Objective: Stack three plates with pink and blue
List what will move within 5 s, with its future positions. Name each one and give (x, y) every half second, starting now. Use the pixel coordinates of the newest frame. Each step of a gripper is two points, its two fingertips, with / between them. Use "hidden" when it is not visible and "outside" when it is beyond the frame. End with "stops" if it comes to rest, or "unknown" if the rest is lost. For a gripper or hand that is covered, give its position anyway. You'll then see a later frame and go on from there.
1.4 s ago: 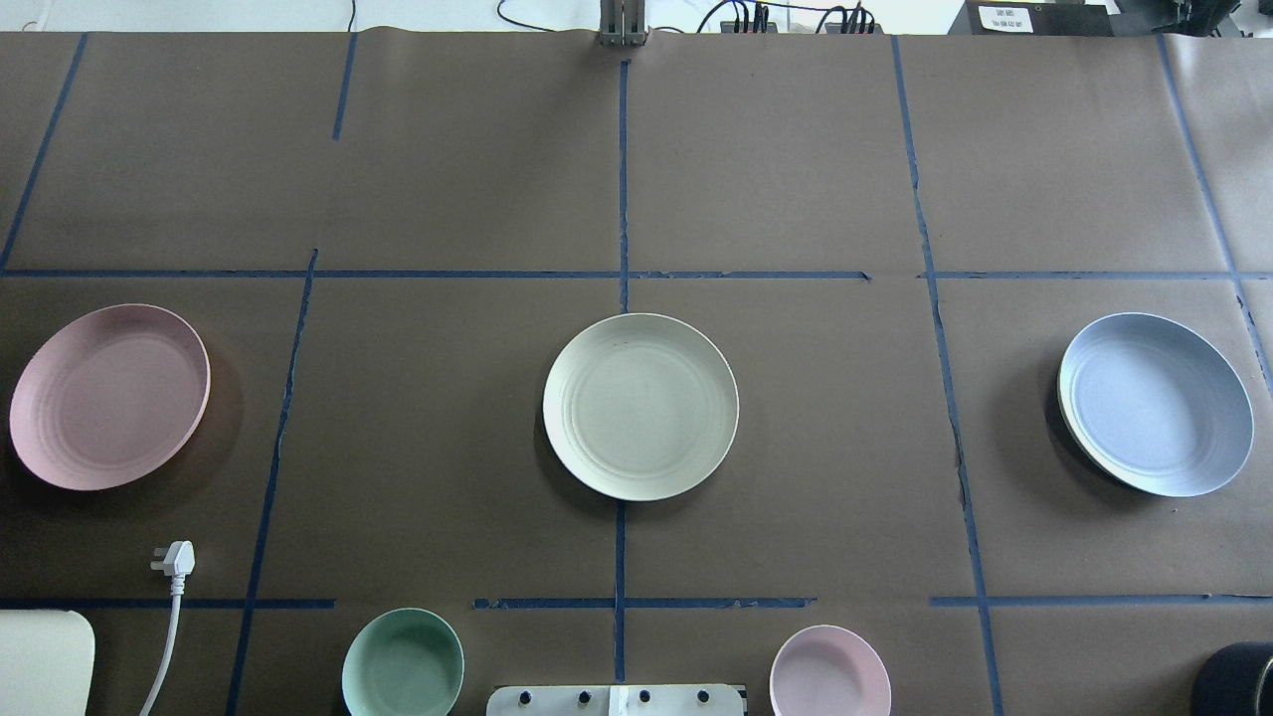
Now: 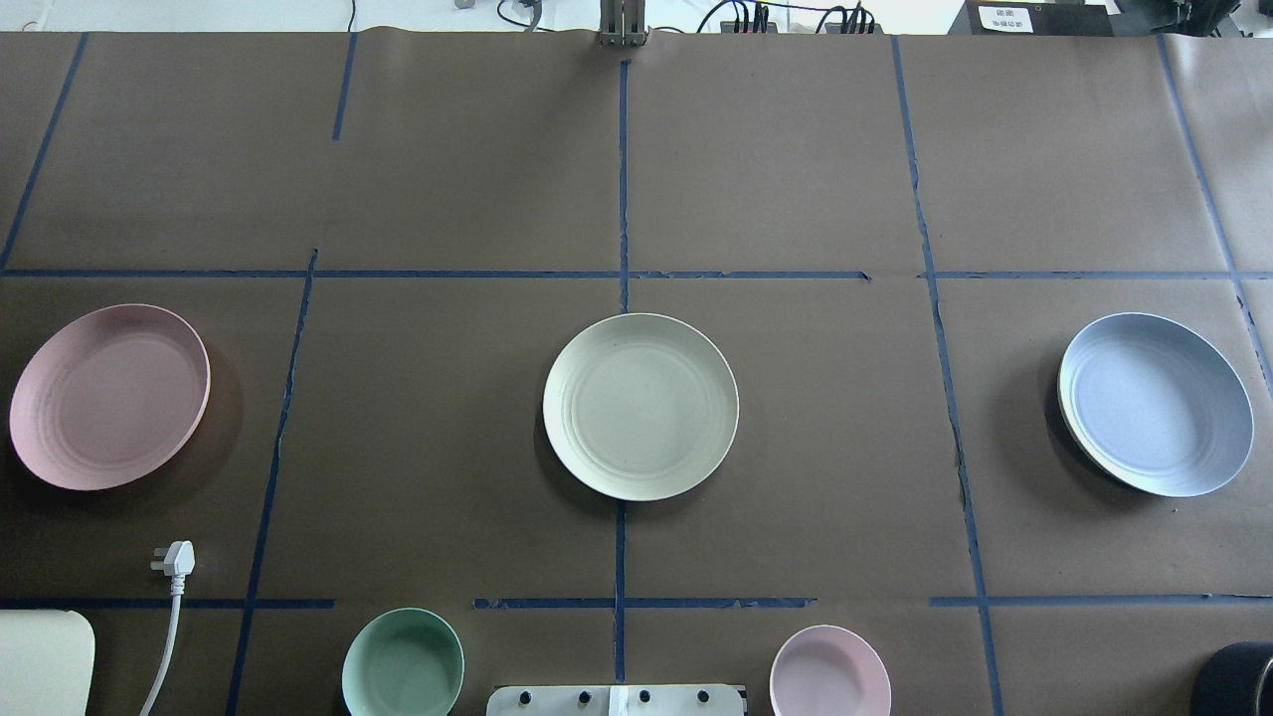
pink plate: (109, 396) (109, 396) (109, 396) (109, 396) (112, 395) (165, 375) (379, 377) (568, 383) (617, 396) (640, 402) (640, 402)
robot's left gripper: outside outside outside outside/(49, 391) (24, 414)/(71, 412) (90, 388)/(91, 388) (282, 326)/(284, 325) (496, 409)/(499, 408) (540, 415)/(562, 413) (507, 361)/(573, 351) (500, 350)/(567, 339)

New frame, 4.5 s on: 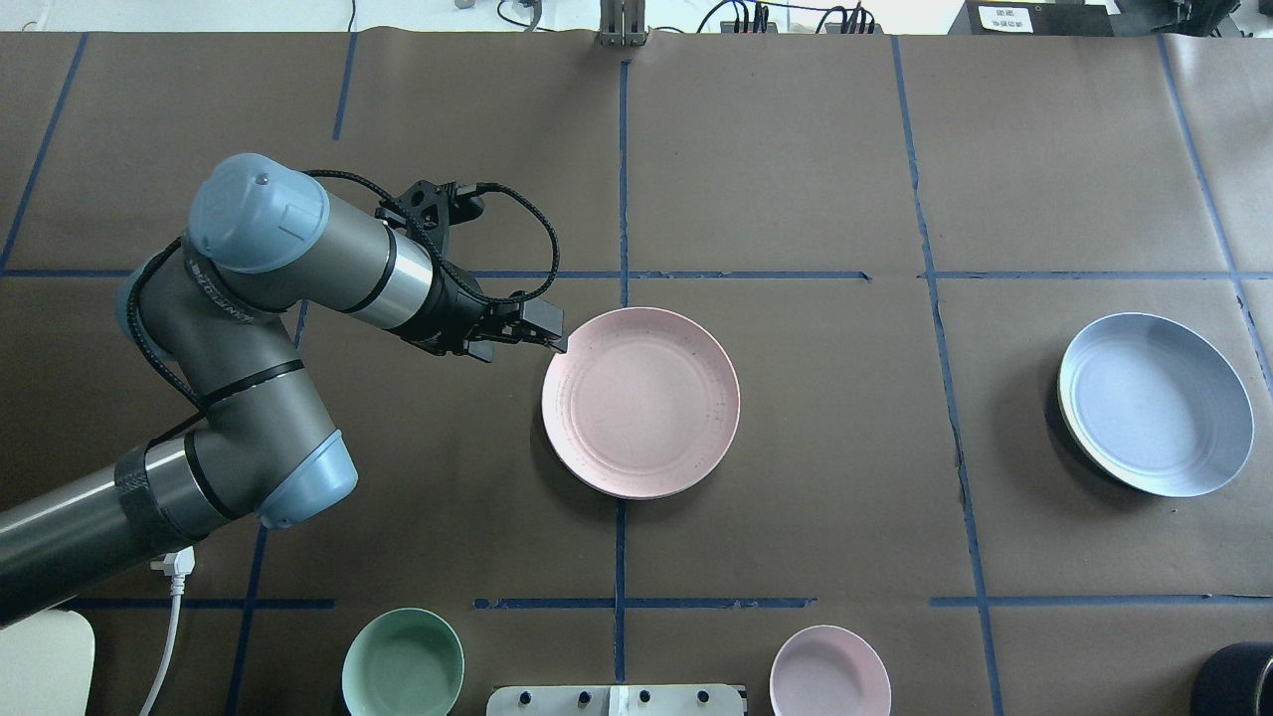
light blue plate: (1156, 404) (1156, 404) (1121, 395) (1007, 367) (893, 339) (775, 330) (649, 393) (636, 402) stops
robot's left gripper: (506, 360)/(572, 350) (500, 350)/(567, 339) (496, 350)/(563, 339) (486, 352)/(553, 342) (454, 345)/(519, 333) (427, 333)/(492, 319) (420, 326)/(484, 311) (330, 293)/(391, 278) (111, 268)/(167, 271) outside outside
robot's right gripper: outside outside (1268, 392)/outside (1258, 387)/(1263, 387) (1116, 333)/(1120, 334) (872, 348)/(876, 349) (759, 404)/(763, 405) (734, 380)/(772, 394) (924, 306)/(991, 333) (1163, 273)/(1236, 283) outside

